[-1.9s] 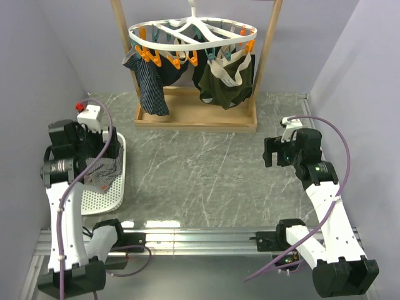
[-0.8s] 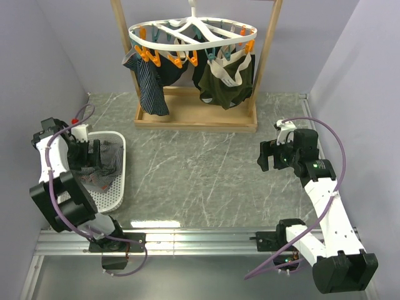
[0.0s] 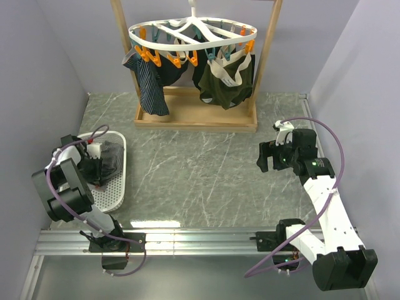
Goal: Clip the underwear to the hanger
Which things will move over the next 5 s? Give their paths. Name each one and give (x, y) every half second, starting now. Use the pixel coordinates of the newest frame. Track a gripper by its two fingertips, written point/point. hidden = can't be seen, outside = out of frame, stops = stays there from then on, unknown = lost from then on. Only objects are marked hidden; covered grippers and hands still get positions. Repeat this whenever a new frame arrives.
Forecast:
grey striped underwear: (97, 165) (100, 152) (180, 162) (207, 179) (210, 184) (210, 184) (211, 183) (215, 184) (204, 179) (202, 179) (204, 164)
robot's left gripper: (98, 184)/(101, 184) (93, 127)/(93, 127) (170, 135)/(170, 135) (219, 176)/(221, 180) (192, 165)/(191, 186) (180, 189)/(169, 206) (184, 192)/(183, 194) (196, 164)/(196, 164) (179, 161)/(179, 161) (179, 162)/(179, 162) (175, 154)/(175, 154)
robot's right gripper: (258, 162)/(277, 157) (256, 160)/(275, 154) (257, 154)/(276, 147) (261, 161)/(276, 154) (258, 173)/(269, 164) (256, 178)/(266, 171) (256, 178)/(266, 171) (252, 175)/(260, 168) (238, 175)/(246, 169) (224, 186)/(231, 176) (228, 166)/(228, 166)

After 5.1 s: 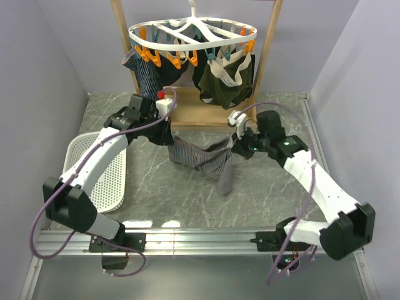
grey striped underwear: (205, 160) (202, 171) (198, 190) (197, 199) (196, 199) (196, 199) (197, 199) stops
robot's left gripper: (173, 143)/(173, 143) (169, 140)/(169, 140) (168, 173)/(168, 173) (165, 176)/(165, 176) (162, 176)/(163, 177) (163, 174)/(165, 176) (153, 168)/(160, 171) (160, 169)/(164, 174) (173, 176)/(172, 185) stops
robot's right gripper: (232, 150)/(232, 150) (249, 148)/(249, 148) (226, 183)/(226, 183) (199, 202)/(202, 194) (209, 175)/(214, 165) (205, 194)/(209, 183) (205, 184)/(205, 184) (209, 179)/(209, 179) (213, 178)/(213, 178) stops

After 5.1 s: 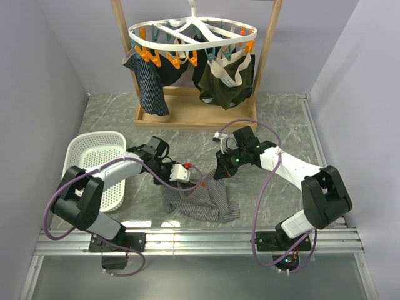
grey striped underwear: (200, 198) (200, 198) (201, 198) (203, 198) (206, 185) (213, 154) (213, 176) (213, 194) (213, 193) (210, 186) (202, 173)
robot's left gripper: (173, 177)/(171, 184) (178, 169)/(176, 177) (177, 178)/(175, 183) (178, 179)/(177, 183) (176, 174)/(176, 174) (169, 150)/(169, 150) (157, 180)/(157, 180) (174, 158)/(177, 166) (172, 169)/(182, 174) (175, 167)/(175, 167) (158, 161)/(158, 161)
robot's right gripper: (215, 177)/(215, 177) (215, 178)/(215, 178) (216, 178)/(216, 178) (218, 178)/(218, 178) (227, 169)/(227, 169) (247, 142)/(247, 142) (251, 166)/(251, 166) (241, 166)/(241, 166) (241, 165)/(241, 165) (241, 163)/(241, 163) (243, 162)/(243, 162)

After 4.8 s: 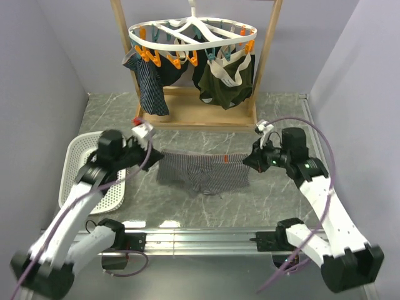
grey striped underwear: (202, 172) (200, 174) (193, 169) (191, 176) (189, 196) (190, 190) (188, 184) stops
robot's left gripper: (163, 155)/(163, 155) (161, 162)/(161, 162) (157, 152)/(157, 152) (148, 166)/(148, 166) (147, 171)/(147, 171) (154, 161)/(154, 161) (137, 126)/(155, 133) (125, 81)/(142, 83) (124, 59)/(133, 57) (126, 49)/(134, 46) (131, 50)/(138, 47)
robot's right gripper: (244, 161)/(244, 161) (235, 153)/(235, 153) (227, 150)/(227, 150) (232, 166)/(232, 166) (229, 172)/(229, 172) (222, 161)/(222, 161) (221, 139)/(234, 131) (209, 120)/(224, 108) (169, 103)/(183, 88) (142, 84)/(155, 73) (144, 75)/(153, 69)

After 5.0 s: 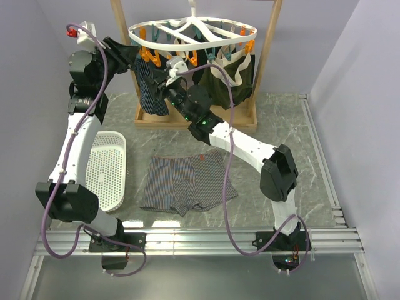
robot's left gripper: (131, 50)/(138, 47) (136, 50)/(139, 49) (139, 50)/(139, 50) (140, 51)/(140, 51) (140, 51)/(140, 51) (141, 52)/(141, 52) (136, 53)/(146, 53) (138, 52)/(148, 51) (140, 49)/(147, 48) (144, 47)/(145, 46) (144, 46)/(144, 46)
robot's right gripper: (144, 76)/(153, 70) (140, 67)/(150, 60) (140, 67)/(151, 59) (142, 57)/(152, 50) (142, 62)/(145, 59) (141, 60)/(146, 55) (143, 56)/(146, 54) (142, 57)/(145, 54) (141, 57)/(144, 55) (142, 56)/(145, 54) (144, 91)/(153, 80)

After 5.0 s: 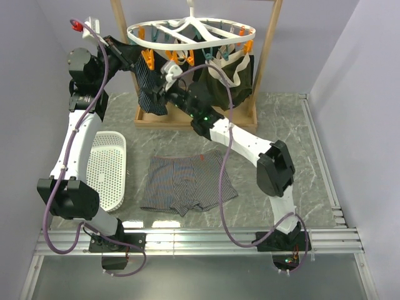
grey striped underwear: (188, 184) (188, 184) (188, 184) (188, 184) (187, 184) (184, 183) (181, 171) (168, 132) (166, 106) (166, 101) (166, 99)
robot's right gripper: (142, 87)/(152, 76) (163, 133)/(168, 128) (154, 161)/(165, 156) (153, 160)/(168, 155) (155, 164)/(169, 159) (163, 159)/(163, 159) (167, 145)/(167, 145) (165, 102)/(165, 102) (168, 77)/(168, 77) (169, 72)/(169, 72) (168, 69)/(168, 69)

